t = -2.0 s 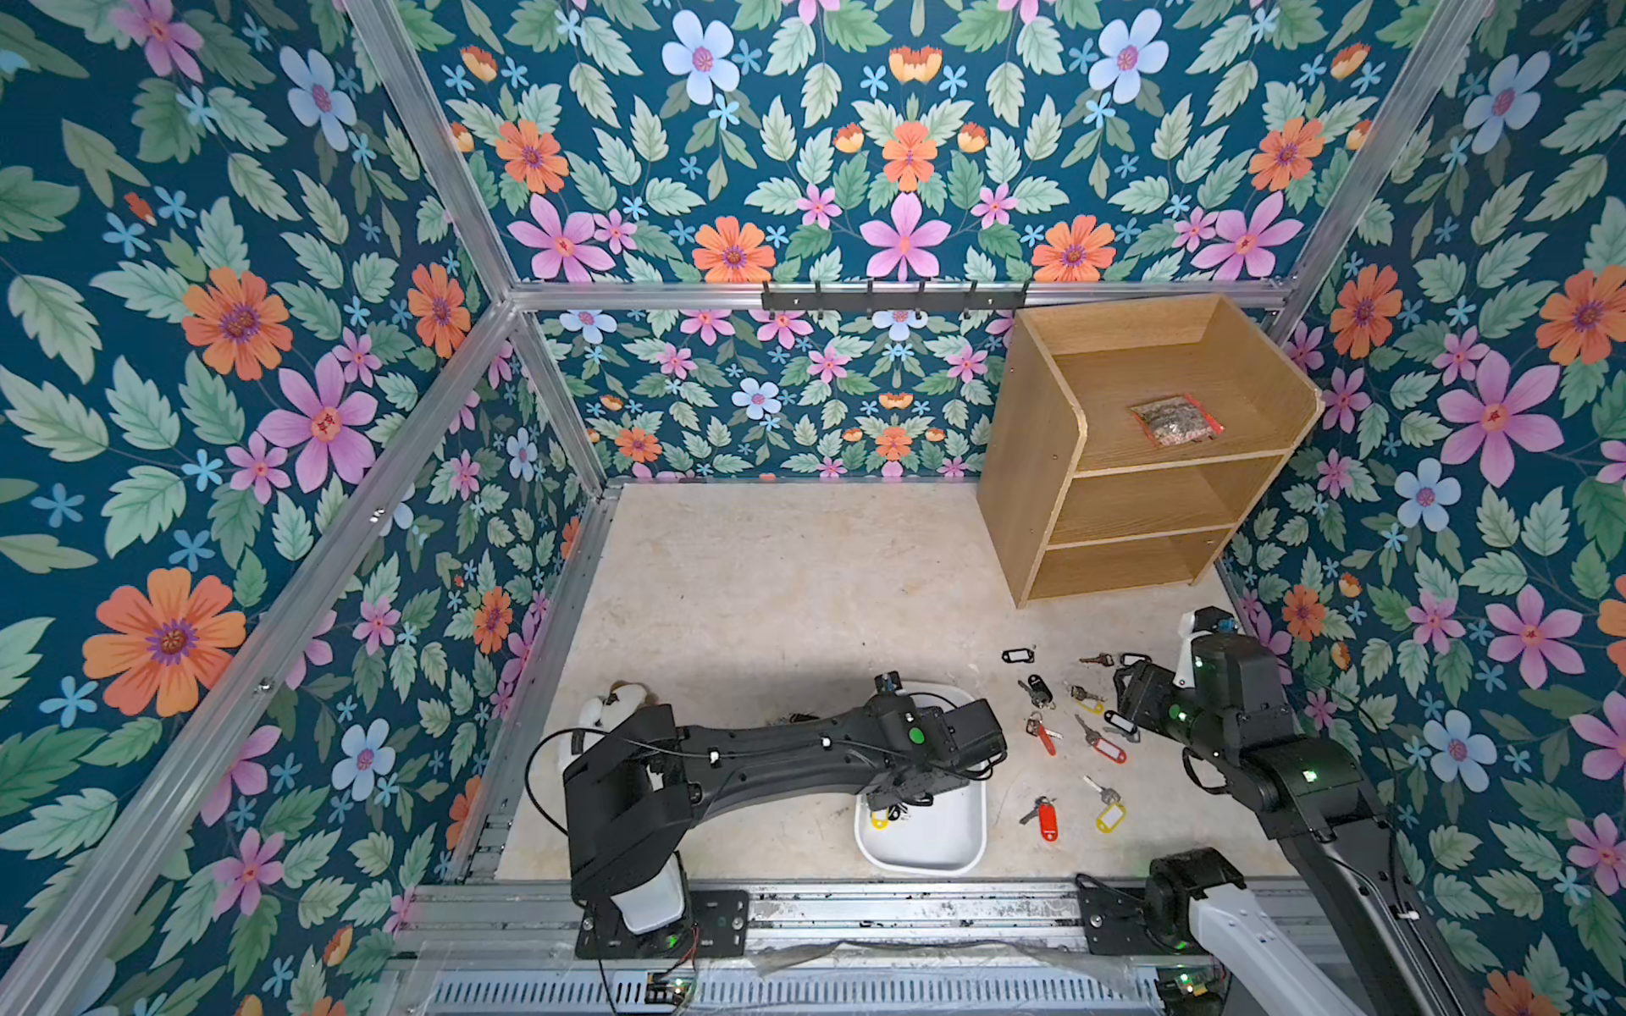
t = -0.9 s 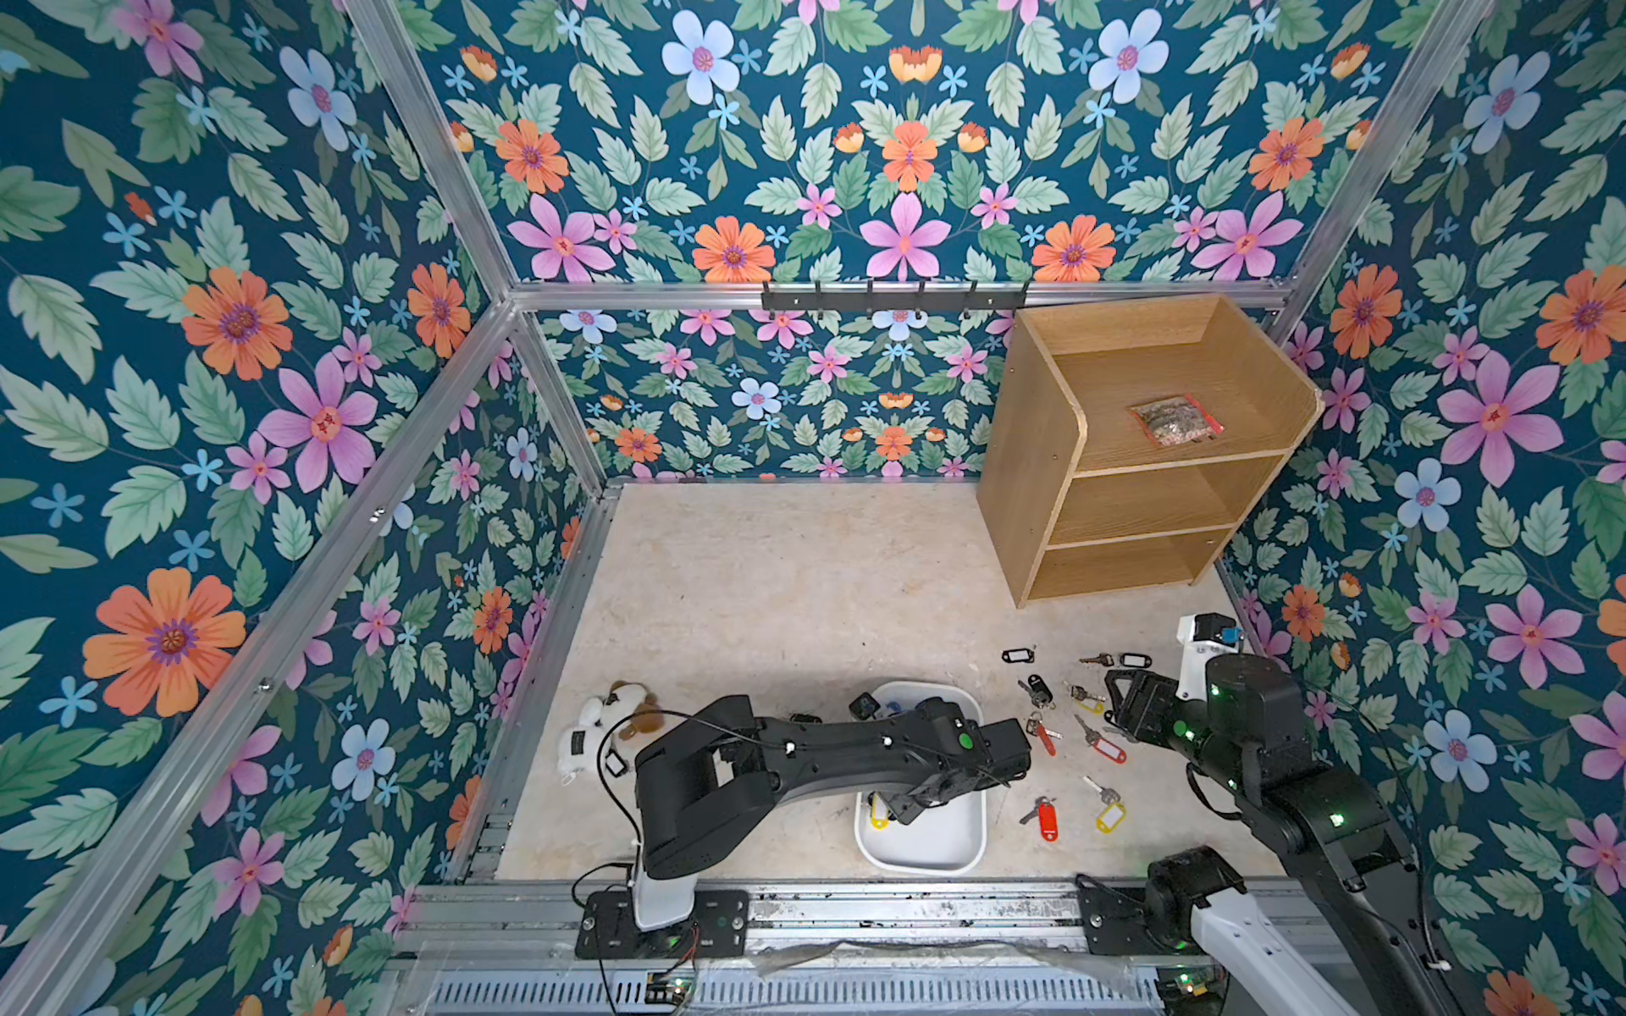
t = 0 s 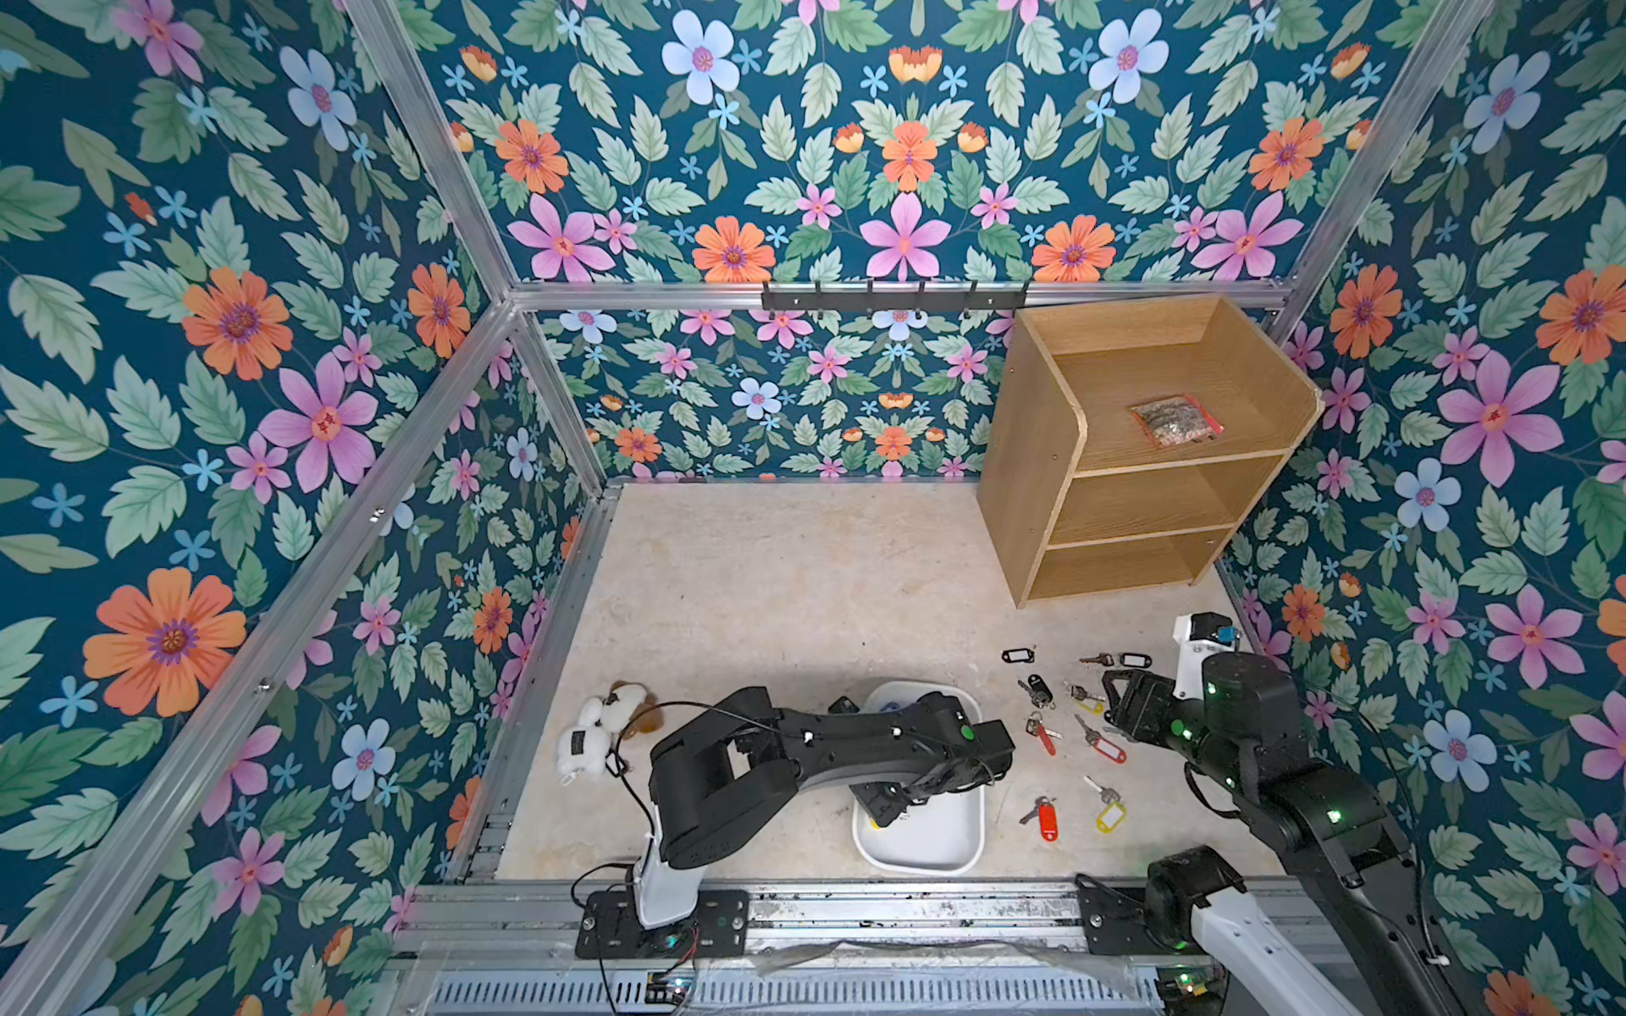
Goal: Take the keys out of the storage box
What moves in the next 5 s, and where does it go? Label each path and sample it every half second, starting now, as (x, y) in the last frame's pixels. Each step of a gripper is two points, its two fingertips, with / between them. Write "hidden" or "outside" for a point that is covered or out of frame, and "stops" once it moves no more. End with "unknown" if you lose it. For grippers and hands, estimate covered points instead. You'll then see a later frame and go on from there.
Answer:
key with yellow tag: (879, 815) (870, 813) (867, 813) hidden hidden (734, 726) (739, 691) (739, 688) hidden (739, 688) (739, 688)
robot's left gripper: (865, 790)/(870, 786) (858, 802)/(882, 779) (867, 791)/(870, 789) (933, 735)/(935, 733) (834, 686)/(837, 684) (742, 704)/(745, 702) (725, 692)/(748, 677) (765, 676)/(810, 660) (870, 698)/(889, 698) (892, 751)/(909, 757) (882, 778)/(899, 785)

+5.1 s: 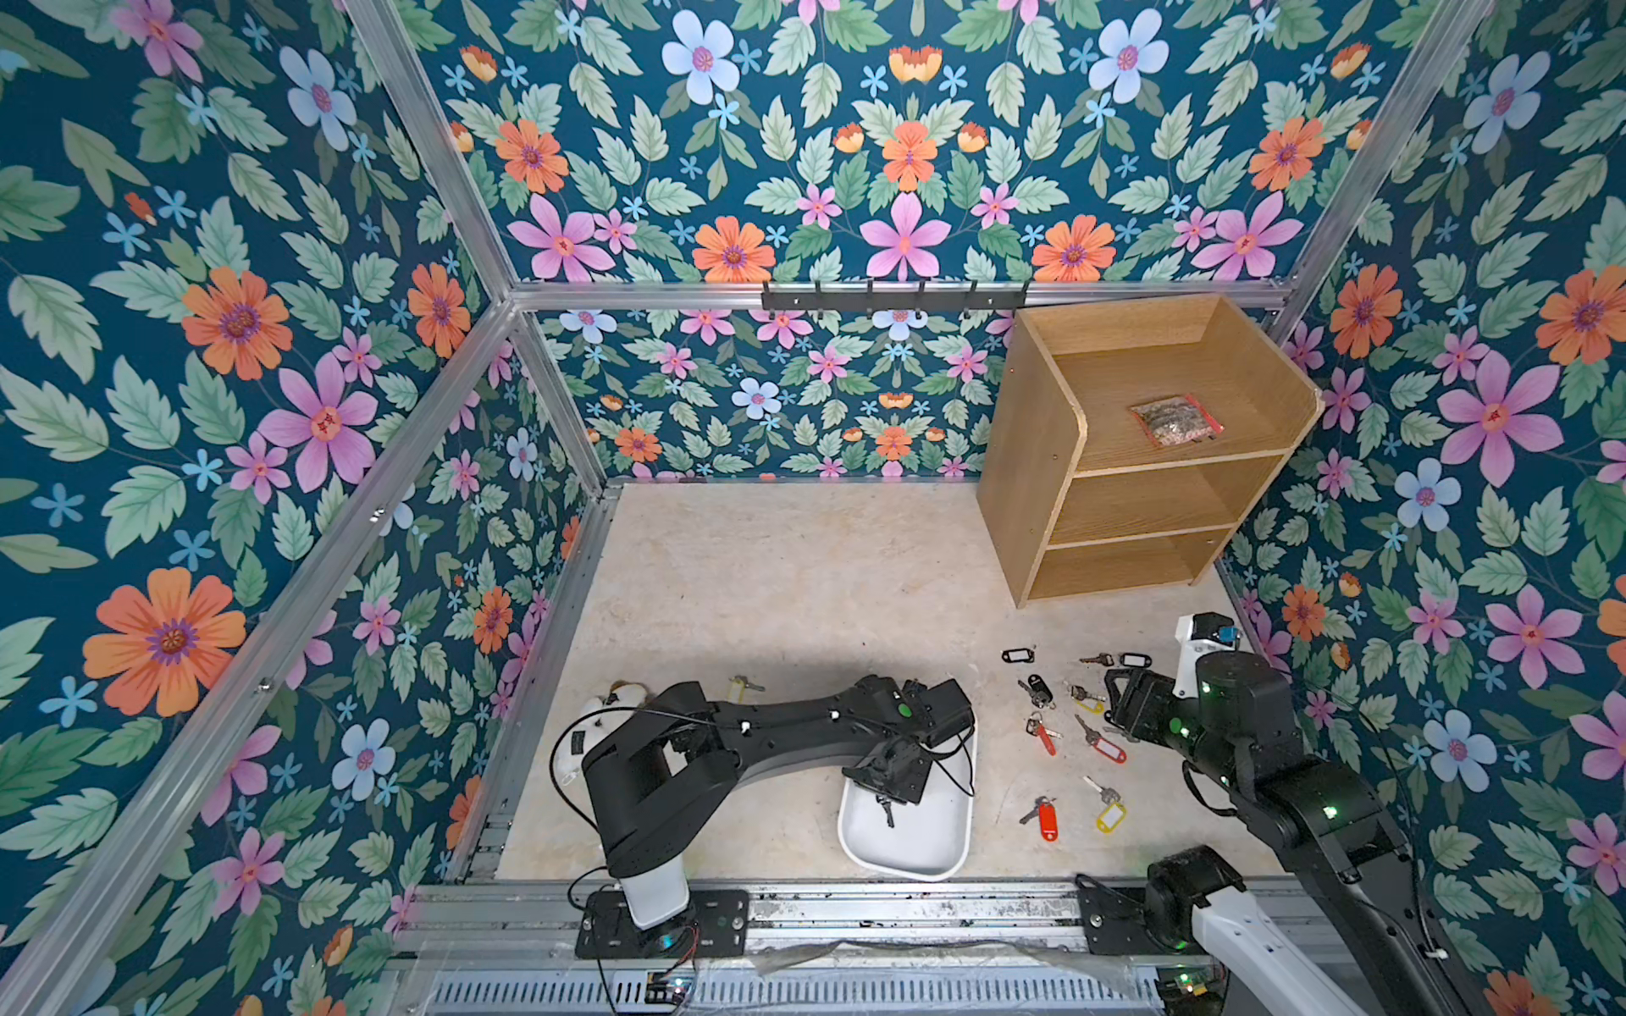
key with solid black tag: (894, 790) (894, 790) (884, 775) (822, 697) (796, 652) (813, 655) hidden (813, 655) stops
key with solid blue tag: hidden hidden hidden hidden (907, 721) (907, 721) (907, 721) hidden hidden (943, 754) (943, 754)
robot's left gripper: (879, 780)/(898, 787) (878, 783)/(895, 790) (896, 763)/(900, 764) (810, 657)/(814, 656) (792, 642)/(801, 640) (815, 604)/(845, 604) (906, 709)/(910, 710) (882, 722)/(885, 723) (941, 738)/(944, 738) (881, 736)/(924, 741) (872, 728)/(906, 732)

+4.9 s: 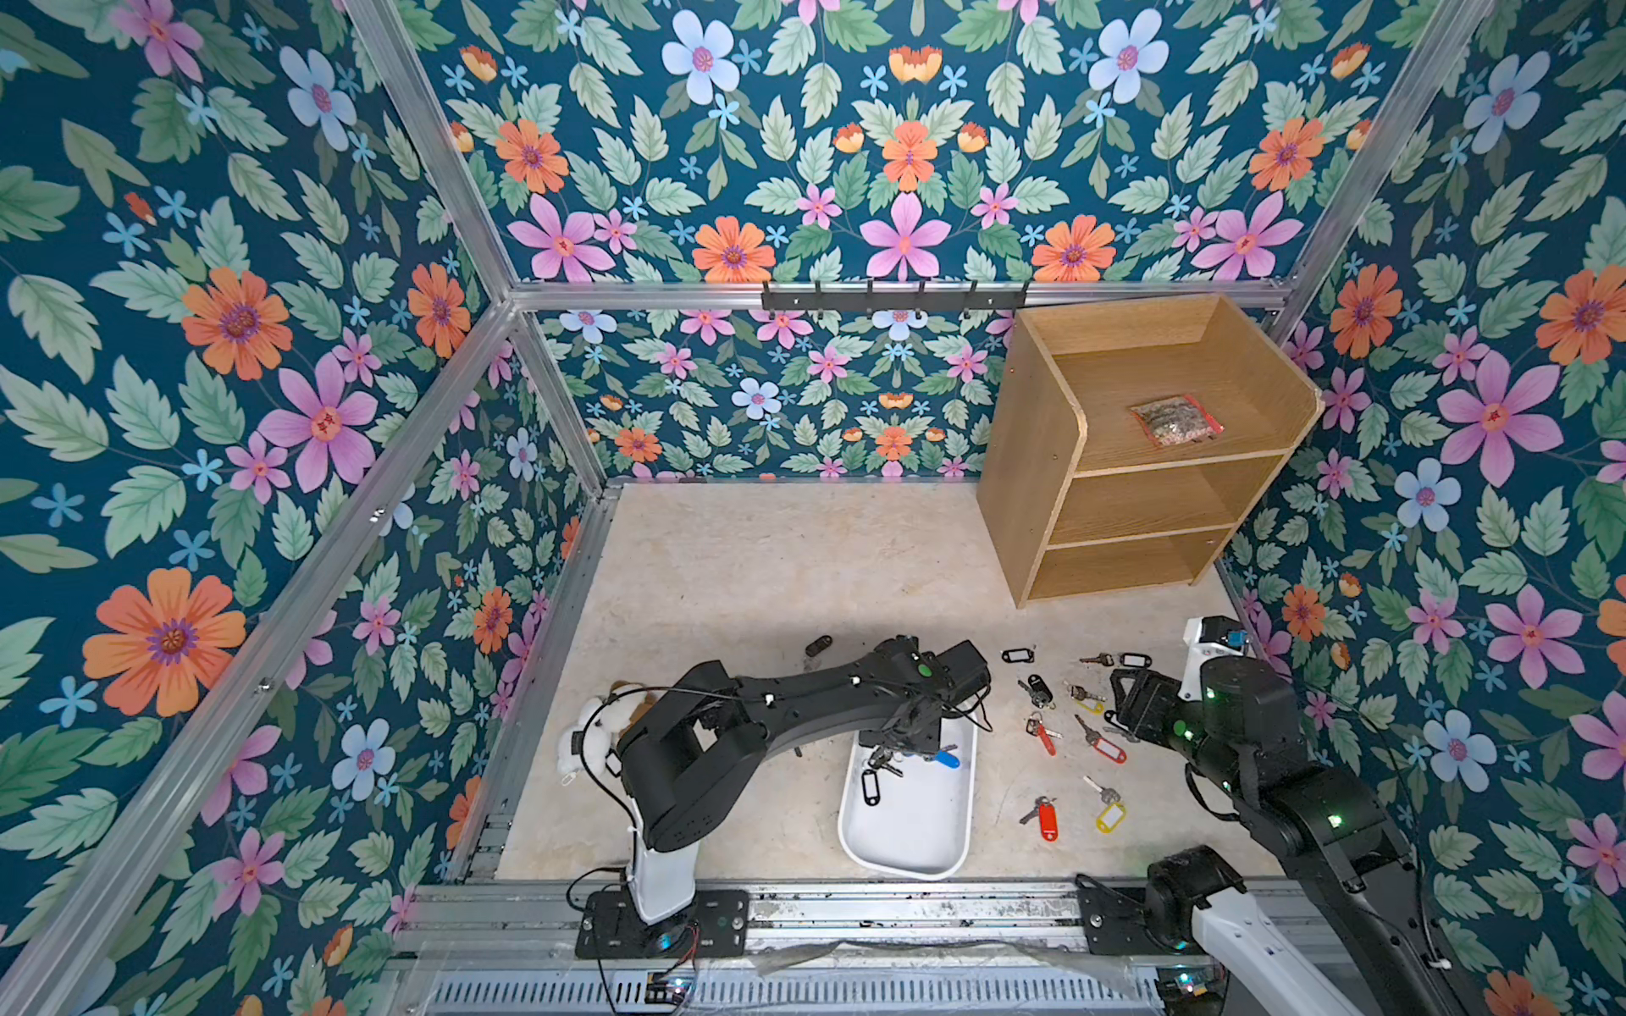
key with solid blue tag: (887, 744) (887, 744) (887, 744) hidden hidden (887, 744) hidden hidden hidden hidden (747, 632)
robot's left gripper: (876, 732)/(913, 737) (872, 726)/(895, 734) (873, 737)/(896, 748) (875, 745)/(890, 754) (885, 751)/(888, 753) (887, 735)/(889, 736) (875, 745)/(894, 756) (885, 746)/(888, 747) (887, 717)/(890, 719) (825, 665)/(828, 666) (750, 628)/(753, 627)

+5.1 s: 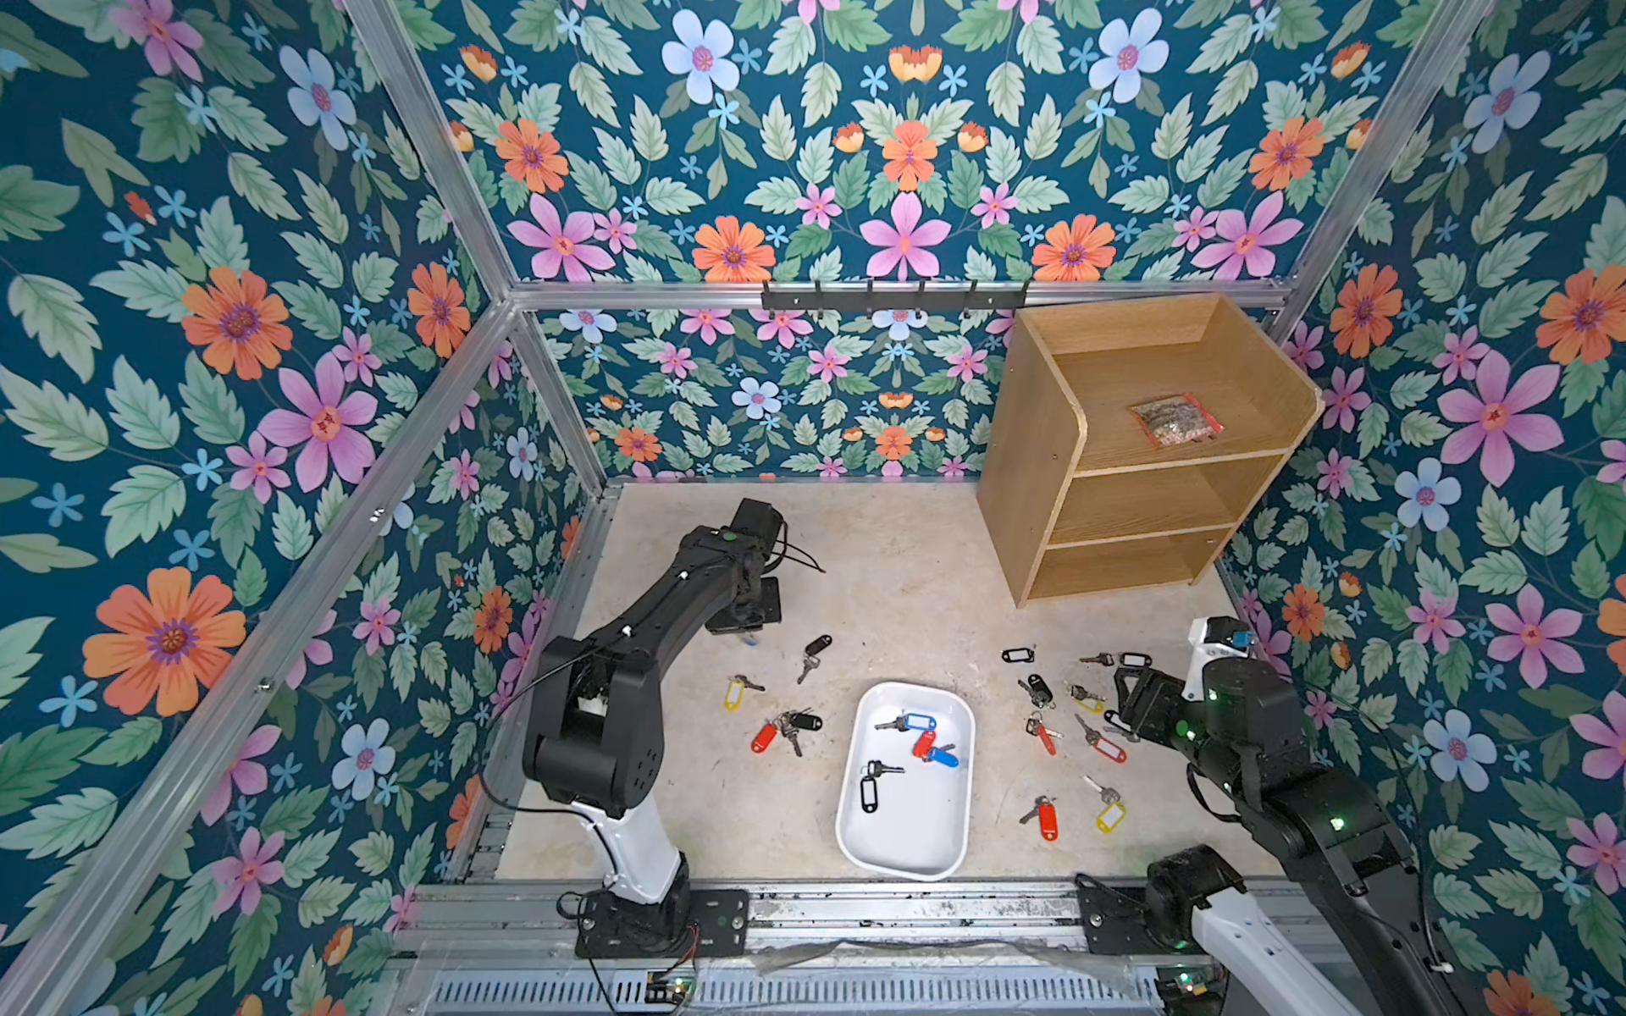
key with blue and white tag: (905, 721) (905, 721) (905, 721) hidden hidden hidden hidden hidden (783, 800) stops
robot's left gripper: (747, 624)/(750, 623) (742, 623)/(777, 620) (858, 672)/(887, 679) (895, 715)/(921, 716) (896, 715)/(924, 715) (900, 708)/(905, 708) (903, 702)/(906, 702) (822, 722)/(825, 722) (785, 780)/(794, 779) (829, 724)/(868, 723) (913, 739)/(946, 741)

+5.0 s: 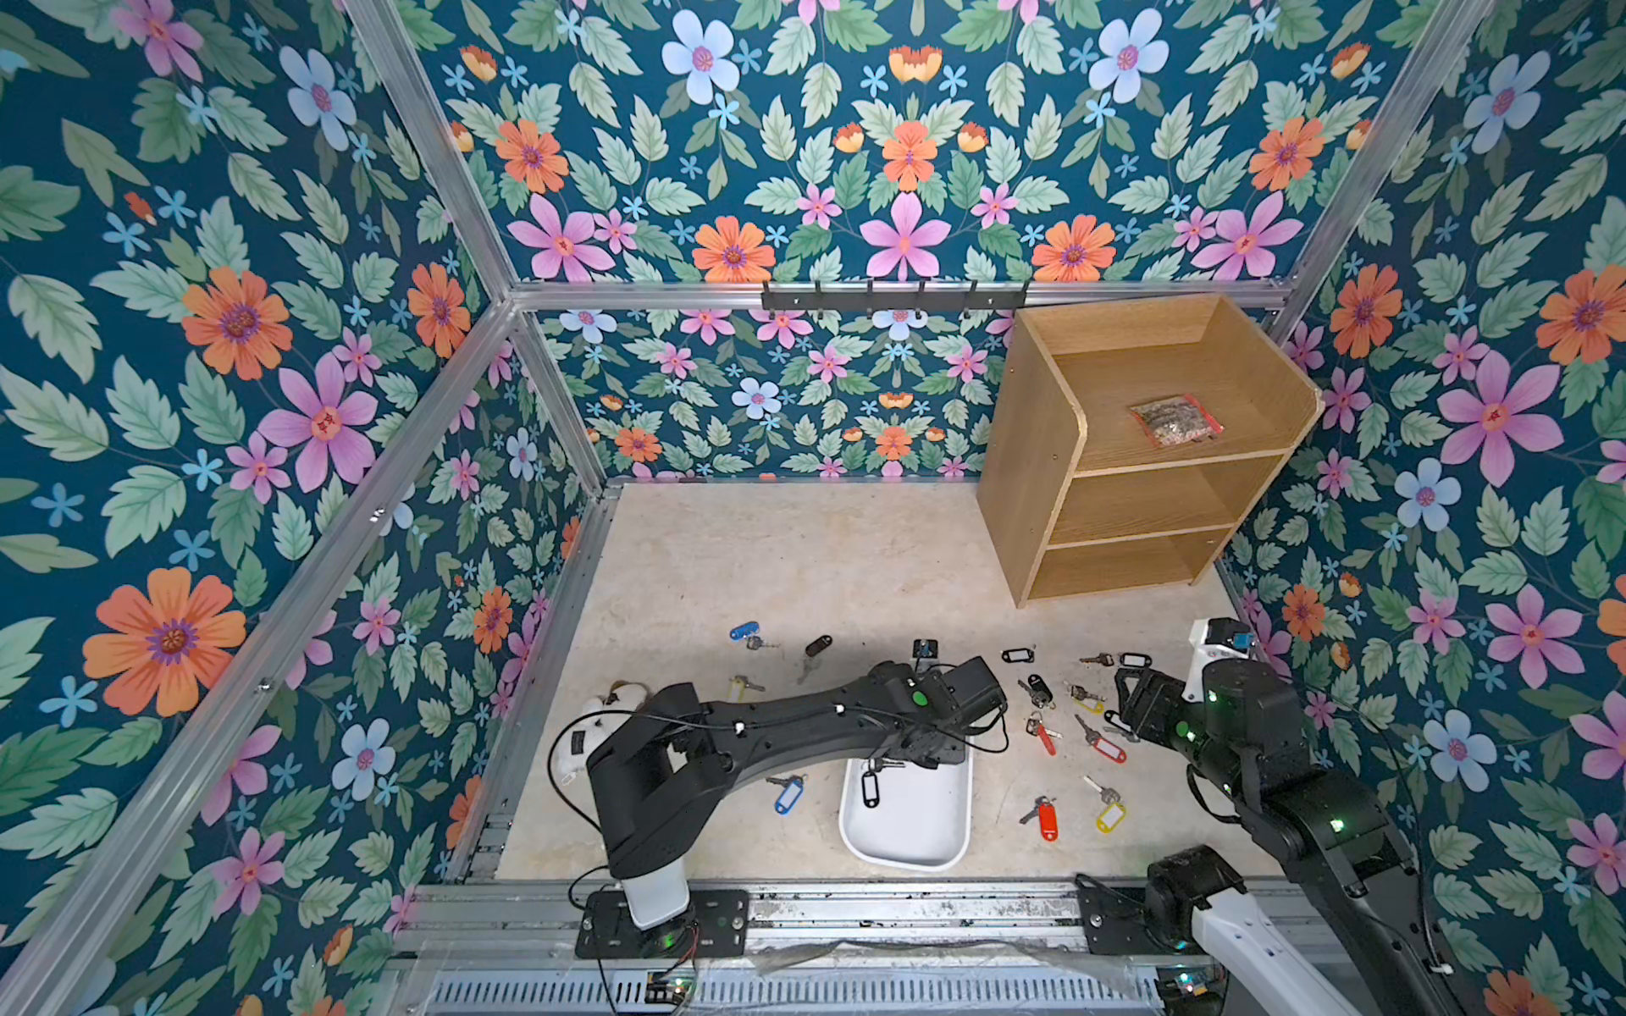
key with black and white tag: (877, 780) (877, 780) (877, 780) (896, 777) (915, 775) hidden (917, 780) (921, 780) (924, 780) (927, 780) hidden
robot's left gripper: (913, 739)/(946, 741) (923, 754)/(954, 755) (866, 764)/(896, 765) (880, 780)/(904, 782) (921, 759)/(952, 762) (882, 773)/(918, 773) (868, 780)/(902, 769) (889, 773)/(919, 761) (905, 769)/(921, 764) (916, 764)/(918, 763) (911, 734)/(914, 734)

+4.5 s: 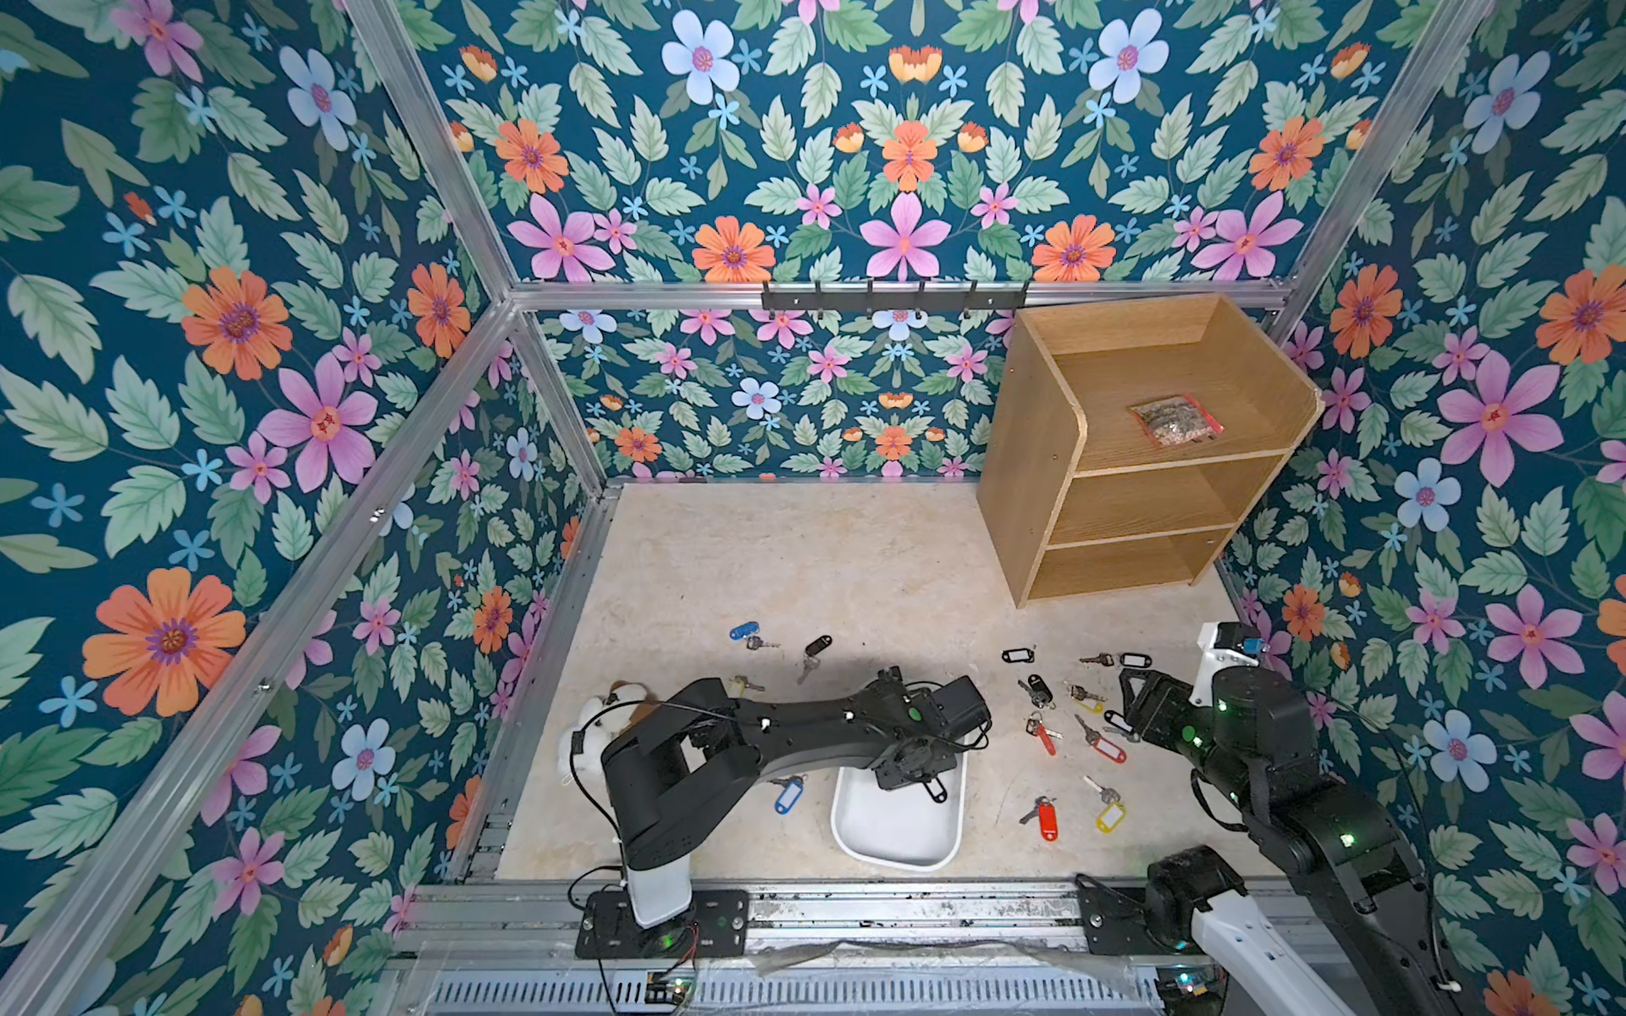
robot's left gripper: (916, 764)/(918, 763) (911, 734)/(914, 734) (775, 718)/(778, 717) (715, 754)/(719, 752) (713, 709)/(749, 692) (886, 698)/(914, 699) (926, 726)/(952, 728) (927, 734)/(948, 737) (861, 726)/(891, 727) (897, 752)/(931, 753) (907, 751)/(921, 752)

